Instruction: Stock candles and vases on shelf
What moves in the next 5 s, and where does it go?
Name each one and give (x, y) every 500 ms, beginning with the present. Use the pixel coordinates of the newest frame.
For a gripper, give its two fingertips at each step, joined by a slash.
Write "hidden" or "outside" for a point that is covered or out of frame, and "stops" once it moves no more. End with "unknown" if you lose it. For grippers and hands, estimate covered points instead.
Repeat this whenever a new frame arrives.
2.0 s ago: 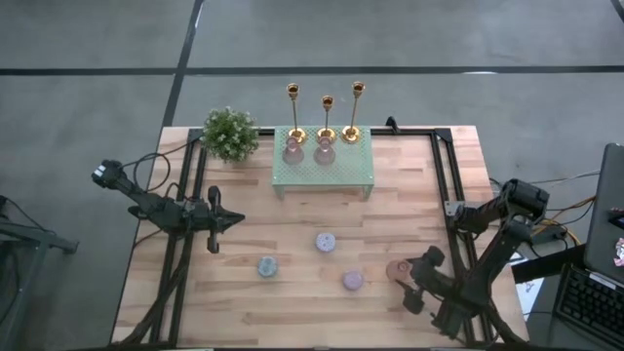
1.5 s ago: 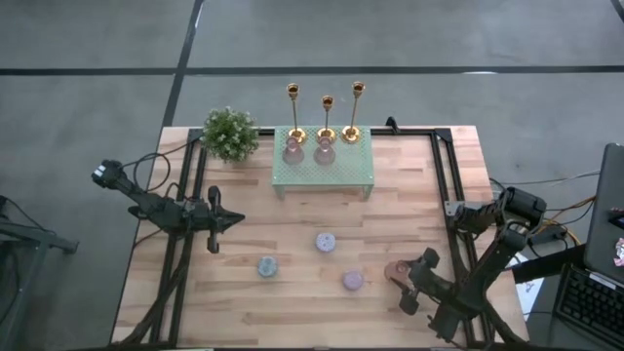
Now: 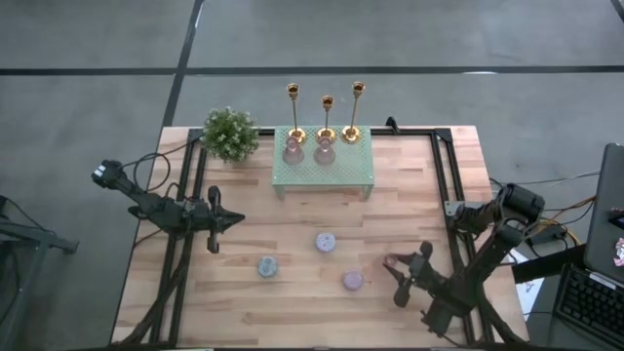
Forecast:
pink glass vase: (390, 266) (387, 252) (388, 229) (385, 211) (380, 195) (371, 181) (363, 169) (359, 160) (356, 155) (352, 153) (350, 152)
robot's right gripper: (383, 263)/(388, 255) (380, 249)/(385, 241) (380, 227)/(386, 220) (383, 202)/(390, 196) (374, 191)/(381, 185) (364, 178)/(371, 172) (356, 166)/(362, 159) (353, 156)/(359, 150) (353, 149)/(359, 143) (347, 148)/(353, 143) (345, 147)/(351, 142)

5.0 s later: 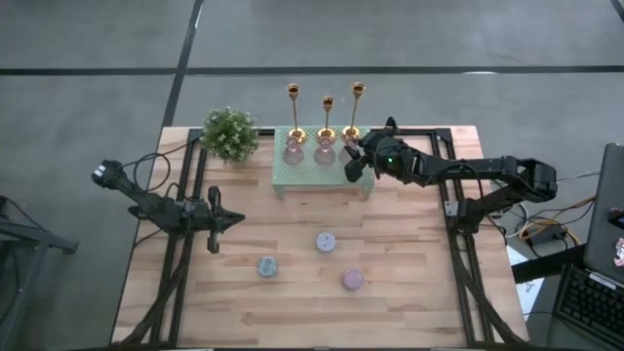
robot's right gripper: (345, 147)/(351, 142) (345, 148)/(351, 142) (345, 148)/(354, 139) (350, 165)/(360, 148) (347, 219)/(347, 194) (346, 249)/(343, 223) (346, 271)/(343, 246) (348, 290)/(345, 265) (352, 293)/(350, 268) stops

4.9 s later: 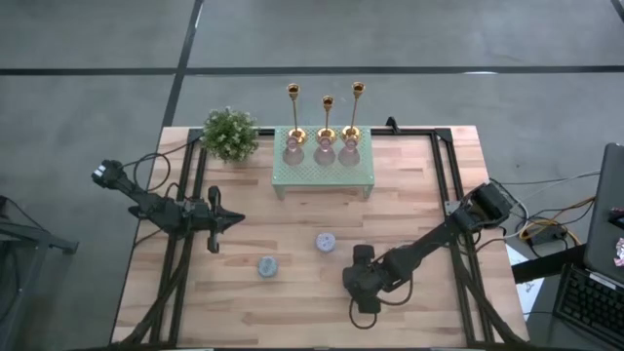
purple candle tin: hidden hidden hidden (343, 273) (339, 255) (343, 218) (347, 195) (351, 177) (353, 170) stops
robot's right gripper: (354, 294)/(352, 271) (352, 291)/(351, 271) (351, 291)/(350, 271) (344, 285)/(343, 265) (340, 268)/(339, 246) (342, 227)/(346, 207) (345, 197)/(354, 181) (350, 181)/(361, 167) (347, 182)/(358, 168) (346, 177)/(357, 164) (347, 176)/(359, 163)

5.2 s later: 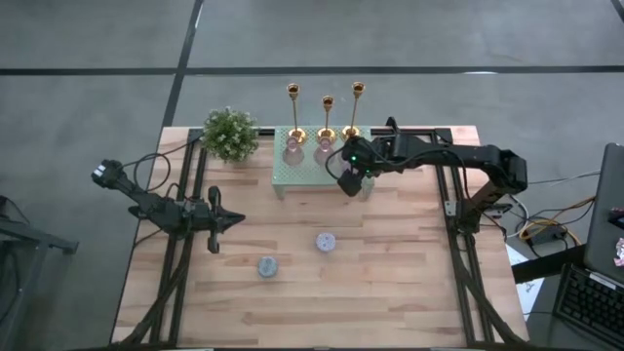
robot's right gripper: (347, 176)/(359, 163) (345, 178)/(357, 165) (344, 180)/(357, 165) (342, 176)/(356, 159) (335, 191)/(346, 170) (330, 217)/(336, 192) (327, 237)/(327, 211) (325, 255)/(322, 231) (325, 258)/(322, 235) (327, 258)/(324, 235) (335, 259)/(331, 236)

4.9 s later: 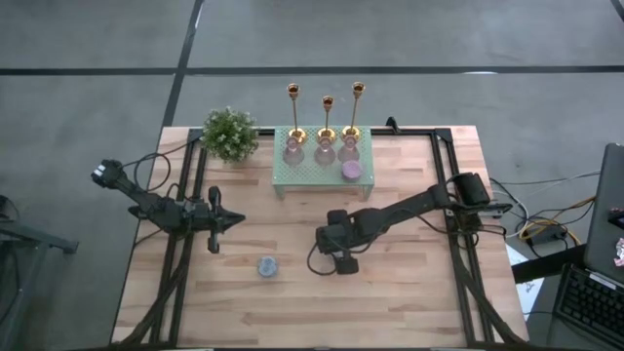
lavender patterned candle tin: hidden hidden hidden hidden hidden hidden hidden (322, 189) (328, 173) stops
robot's right gripper: (334, 259)/(331, 236) (333, 260)/(329, 237) (333, 260)/(329, 237) (333, 262)/(330, 239) (333, 259)/(330, 242) (326, 257)/(324, 238) (318, 228)/(320, 209) (316, 199)/(323, 183) (322, 184)/(330, 169) (322, 182)/(330, 166) (323, 179)/(331, 164)

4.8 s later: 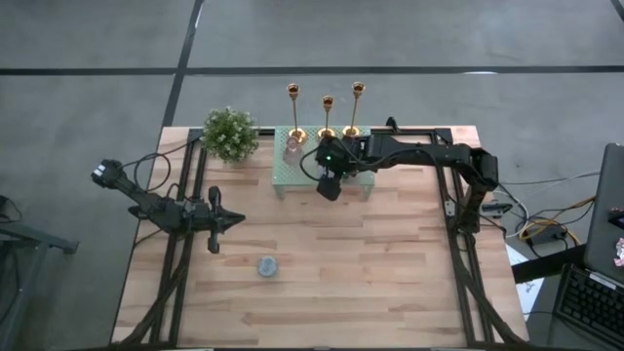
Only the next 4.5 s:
robot's right gripper: (323, 180)/(331, 164) (322, 180)/(331, 164) (322, 180)/(330, 164) (322, 181)/(331, 164) (320, 181)/(329, 164) (320, 181)/(329, 164) (321, 179)/(329, 161) (323, 172)/(332, 154) (329, 182)/(333, 168) (339, 213)/(339, 212)

